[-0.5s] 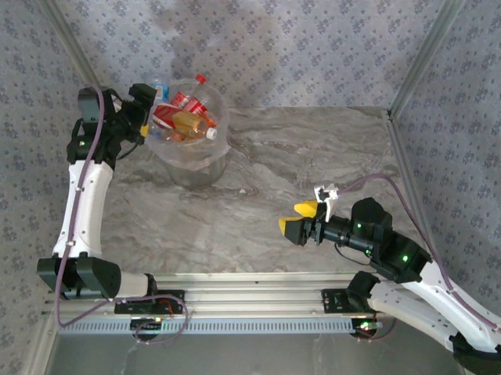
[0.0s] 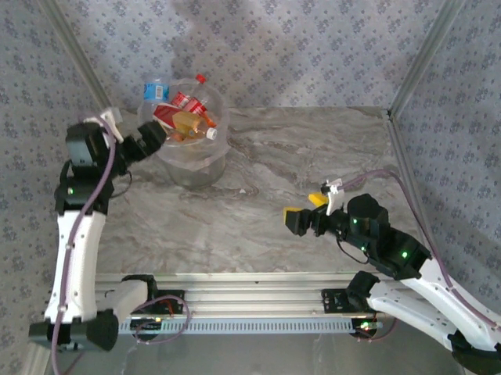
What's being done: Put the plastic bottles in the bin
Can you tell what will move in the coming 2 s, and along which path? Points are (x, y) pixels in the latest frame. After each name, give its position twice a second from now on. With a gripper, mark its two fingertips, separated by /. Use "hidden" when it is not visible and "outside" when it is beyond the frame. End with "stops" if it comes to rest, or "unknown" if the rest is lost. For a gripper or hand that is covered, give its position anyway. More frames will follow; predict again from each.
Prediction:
robot's left gripper: (138, 141)/(160, 127) (148, 187)/(176, 182) (144, 194)/(173, 191) (141, 189)/(169, 188) (148, 183)/(175, 184)
robot's right gripper: (284, 209)/(308, 198) (310, 189)/(341, 187) (331, 191)/(361, 193) (337, 184)/(365, 186) (338, 176)/(365, 178)

